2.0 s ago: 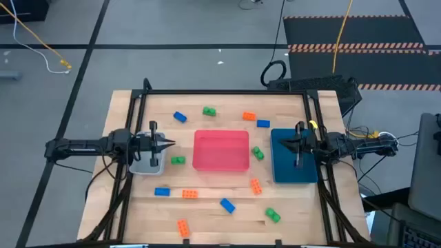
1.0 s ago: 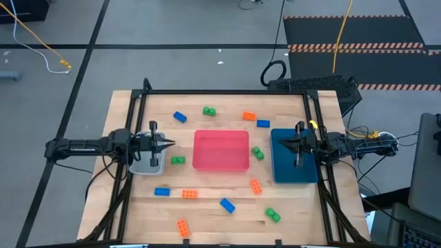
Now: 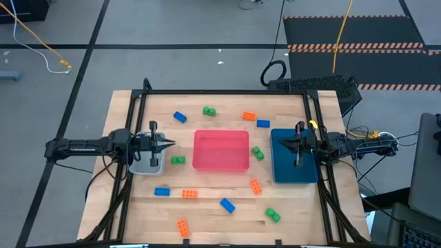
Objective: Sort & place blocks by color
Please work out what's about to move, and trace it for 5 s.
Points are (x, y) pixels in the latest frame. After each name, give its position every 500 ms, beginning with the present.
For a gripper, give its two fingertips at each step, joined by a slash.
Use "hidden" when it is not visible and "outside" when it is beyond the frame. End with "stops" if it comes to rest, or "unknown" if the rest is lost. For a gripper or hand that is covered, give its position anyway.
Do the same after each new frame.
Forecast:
robot's right gripper: (276, 143)/(276, 143) (276, 143)/(276, 143) (276, 143)/(276, 143) (276, 143)/(276, 143) (277, 142)/(277, 142) (279, 141)/(279, 141) (280, 138)/(280, 137) (275, 125)/(279, 116) (256, 110)/(262, 102) (257, 119)/(260, 110) (259, 126)/(262, 117)

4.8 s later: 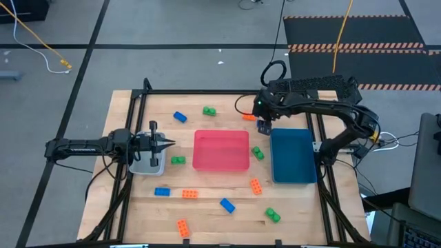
blue block: (263, 123) (263, 123) (263, 123) (263, 123) (263, 123) (263, 123) (262, 123) (245, 118) (240, 135) (236, 148) (236, 149)
robot's right gripper: (259, 123)/(262, 114) (261, 127)/(263, 118) (260, 126)/(262, 118) (260, 126)/(262, 118) (259, 126)/(261, 117) (260, 128)/(262, 120) (260, 125)/(261, 120) (242, 123)/(243, 117) (235, 142)/(235, 137) (233, 145)/(233, 131) (241, 113)/(245, 101)

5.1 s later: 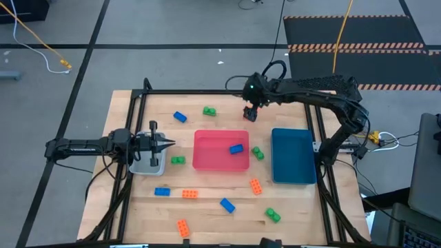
robot's left gripper: (175, 142)/(176, 144) (175, 142)/(176, 144) (175, 142)/(176, 144) (173, 139)/(173, 141) (169, 128)/(169, 129) (182, 128)/(185, 136) (181, 148)/(183, 160) (177, 154)/(178, 167) (177, 158)/(177, 164) (182, 146)/(183, 152) (220, 113)/(222, 120)
robot's right gripper: (242, 111)/(247, 100) (243, 115)/(247, 105) (239, 112)/(244, 101) (236, 110)/(240, 99) (230, 112)/(233, 101) (230, 103)/(234, 91) (245, 99)/(250, 86) (256, 95)/(263, 82) (256, 96)/(263, 83) (256, 95)/(263, 83) (247, 113)/(248, 98)

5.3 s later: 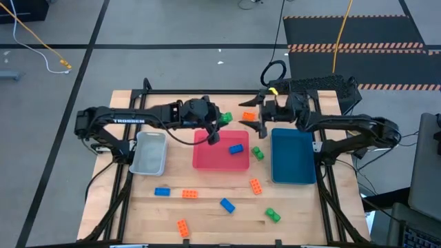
green block: (225, 118) (230, 120) (234, 124) (241, 118) (265, 117) (277, 122) hidden (283, 141) stops
robot's left gripper: (226, 116)/(227, 123) (232, 120)/(234, 126) (236, 123)/(237, 130) (224, 110)/(227, 119) (208, 97)/(213, 106) (208, 100)/(212, 109) (206, 101)/(211, 110) (202, 98)/(207, 107) (185, 95)/(191, 103) (179, 104)/(183, 112) (181, 109)/(180, 118)
robot's right gripper: (238, 122)/(238, 106) (232, 126)/(231, 111) (229, 126)/(228, 113) (234, 119)/(234, 113) (261, 117)/(264, 113) (276, 128)/(279, 124) (275, 131)/(280, 126) (256, 108)/(260, 101) (246, 100)/(249, 92) stops

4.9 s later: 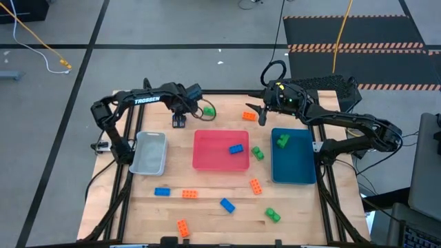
blue block: (180, 117) (180, 117) (179, 118) (185, 120) (202, 124) (217, 131) (221, 138) (222, 142) stops
robot's left gripper: (180, 108)/(180, 117) (182, 111)/(179, 119) (180, 115)/(177, 123) (175, 117)/(174, 120) (192, 111)/(192, 114) (216, 132)/(216, 136) (216, 126)/(218, 138) (209, 109)/(213, 124) (206, 93)/(210, 106) (207, 101)/(208, 110) (205, 105)/(206, 113)

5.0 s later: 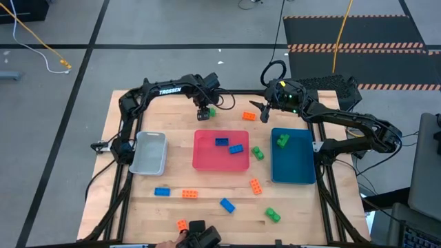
green block: (209, 112) (209, 112) (219, 104) (230, 98) (241, 102) (252, 107) (256, 106) (273, 118) (281, 136) (279, 153) (278, 163)
robot's left gripper: (205, 105)/(206, 113) (206, 109)/(206, 113) (206, 102)/(206, 106) (226, 100)/(227, 105) (241, 104)/(242, 108) (246, 106)/(248, 111) (223, 92)/(226, 100) (209, 87)/(213, 97) (210, 92)/(215, 101) (215, 102)/(219, 110) (214, 101)/(218, 110)
robot's right gripper: (249, 100)/(251, 93) (249, 100)/(251, 93) (249, 100)/(251, 93) (246, 106)/(248, 95) (247, 108)/(249, 93) (246, 108)/(248, 96) (247, 106)/(248, 100) (267, 116)/(269, 111) (283, 137)/(286, 134) (284, 142)/(291, 136) (267, 124)/(272, 116)

